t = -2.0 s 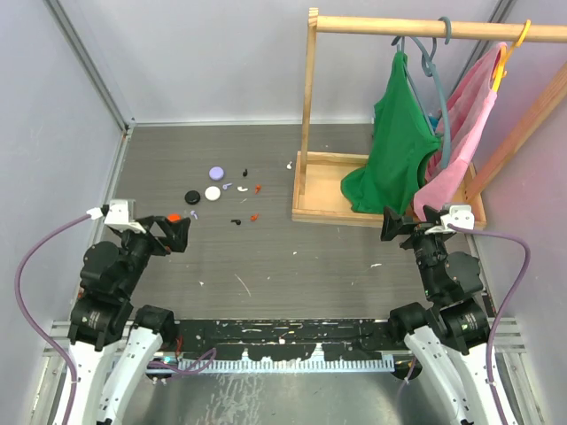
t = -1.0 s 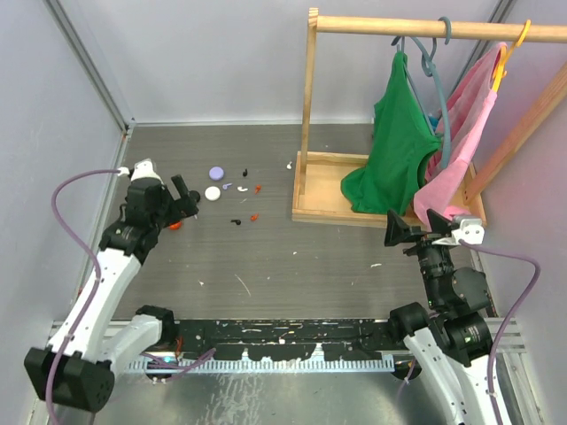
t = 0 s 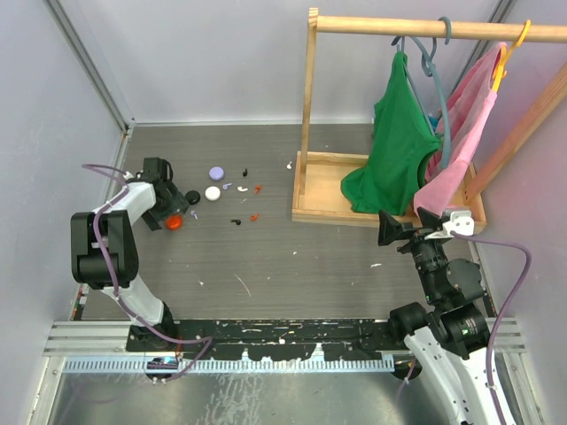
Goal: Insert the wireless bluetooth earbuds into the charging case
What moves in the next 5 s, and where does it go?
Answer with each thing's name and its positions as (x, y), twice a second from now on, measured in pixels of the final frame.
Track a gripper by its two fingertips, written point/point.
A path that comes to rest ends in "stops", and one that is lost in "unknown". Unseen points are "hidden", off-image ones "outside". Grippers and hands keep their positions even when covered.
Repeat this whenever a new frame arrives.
orange charging case: (174, 221) (175, 222) (185, 230) (208, 232) (234, 228) (253, 225) (260, 222) (264, 220) (265, 220) (269, 220) (275, 231)
robot's left gripper: (161, 227)/(182, 212) (165, 226)/(179, 215) (176, 234)/(187, 223) (211, 237)/(220, 226) (239, 235)/(246, 223) (252, 227)/(257, 215) (258, 226)/(263, 214) (261, 223)/(265, 211) (248, 223)/(260, 206) (232, 211)/(255, 216) (262, 223)/(272, 247)
robot's right gripper: (381, 209)/(417, 207) (380, 210)/(416, 207) (362, 212)/(395, 206) (330, 218)/(354, 209) (295, 231)/(315, 220) (267, 237)/(288, 226) (262, 224)/(280, 217) (264, 222)/(272, 219) (263, 219)/(269, 216) (273, 222)/(278, 217) (280, 237)/(283, 231)

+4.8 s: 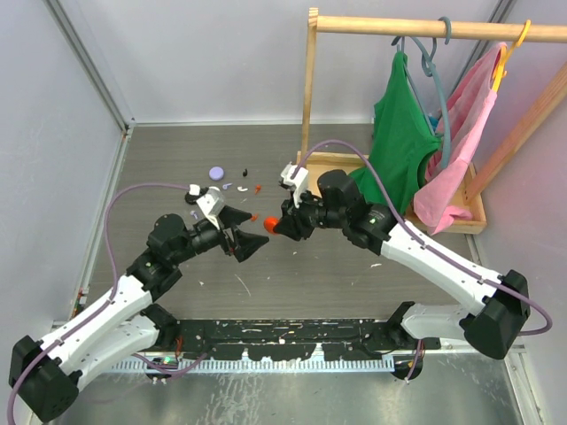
orange charging case: (272, 225) (280, 242) (276, 252) (277, 252) (278, 252) (275, 247) stops
robot's left gripper: (252, 216)/(268, 237) (272, 239)/(274, 258) (278, 248)/(277, 262) (278, 250)/(278, 261) (279, 250)/(278, 256) (273, 245)/(274, 252) stops
robot's right gripper: (275, 229)/(279, 223) (284, 246)/(287, 239) (281, 255)/(283, 247) (281, 256)/(283, 248) (280, 254)/(283, 241) (283, 256)/(290, 229) (274, 253)/(277, 234) (274, 252)/(275, 244) (274, 252)/(275, 243) (274, 251)/(275, 242) (274, 251)/(277, 235)

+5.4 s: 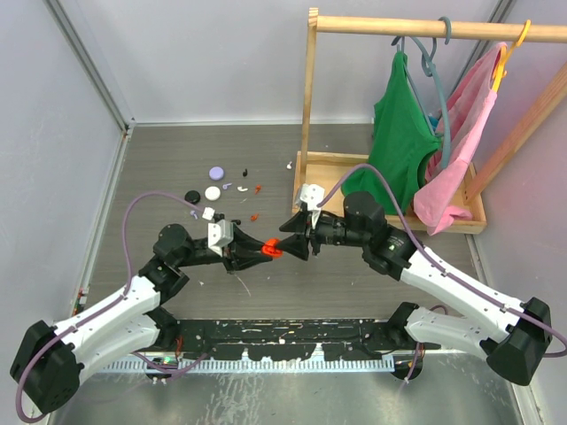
orange charging case: (272, 248) (269, 244) (257, 230) (254, 226) (261, 228) (268, 227) (270, 227) (271, 228) (272, 231) (275, 230) (278, 229)
robot's left gripper: (271, 249)/(272, 256) (268, 246)/(270, 252) (255, 229)/(259, 234) (251, 229)/(254, 234) (259, 228)/(261, 234) (268, 229)/(269, 235) (270, 230)/(271, 237) (272, 230)/(273, 237) (269, 233)/(270, 246) (272, 237)/(272, 239) (275, 234)/(276, 238)
robot's right gripper: (276, 244)/(281, 228) (277, 237)/(287, 216) (274, 236)/(289, 211) (275, 233)/(287, 213) (278, 239)/(283, 215) (276, 240)/(277, 221) (274, 240)/(274, 227) stops

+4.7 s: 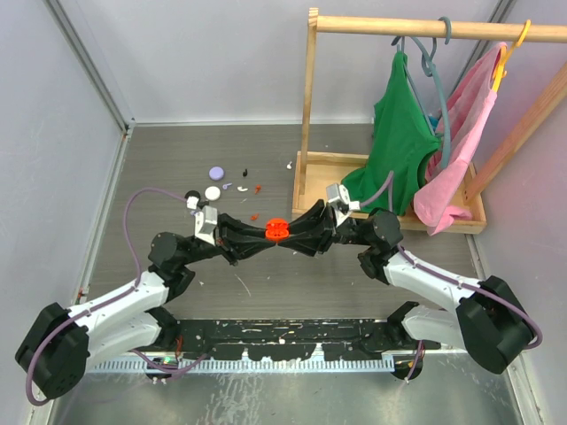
orange charging case: (276, 229) (279, 228) (281, 227) (296, 224) (310, 222) (312, 219) stops
robot's left gripper: (274, 236)/(274, 239) (275, 234)/(275, 238) (272, 228)/(275, 241) (256, 214)/(268, 220) (258, 208)/(268, 210) (255, 210)/(265, 211) (260, 218)/(268, 219) (255, 232)/(264, 234) (248, 222)/(258, 222) stops
robot's right gripper: (278, 242)/(277, 230) (277, 239)/(277, 229) (280, 237)/(281, 228) (295, 232)/(298, 225) (308, 230)/(313, 224) stops

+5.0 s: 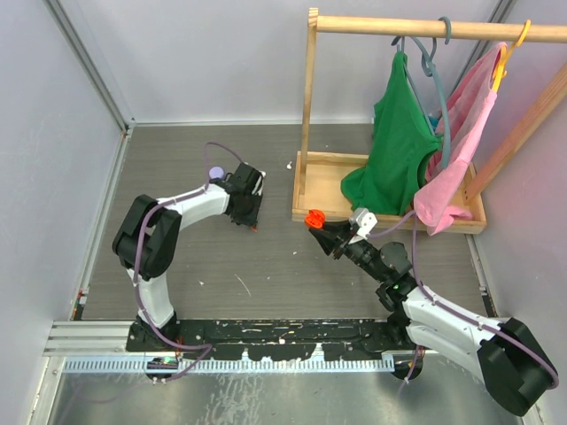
orange earbud: (253, 228) (255, 229) hidden (288, 223) (299, 222) (301, 222) (302, 222) (304, 222) (306, 223) (307, 224) hidden
robot's left gripper: (251, 224)/(255, 225) (254, 218)/(258, 221) (272, 213)/(275, 217) (290, 221)/(291, 227) (302, 220)/(303, 226) (308, 220)/(309, 225) (309, 216)/(311, 222) (312, 217)/(313, 222) stops

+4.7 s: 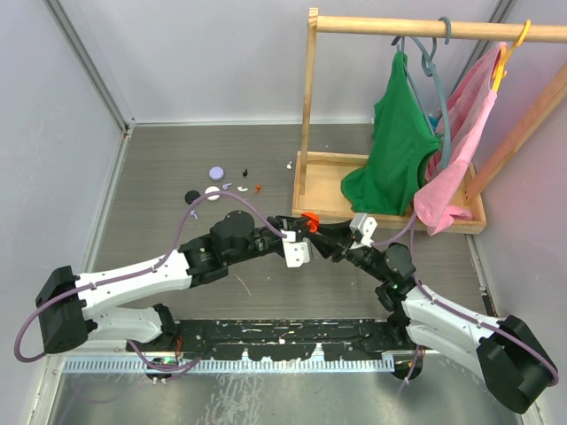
robot's left gripper: (310, 220)/(311, 226) (308, 221)/(309, 227) (311, 221)/(312, 227) (309, 220)/(310, 225) (309, 219)/(310, 224) (307, 219)/(309, 224) (302, 215)/(303, 220) (300, 213)/(302, 218) (303, 223)/(303, 228) (302, 221)/(302, 225) (307, 221)/(306, 225)

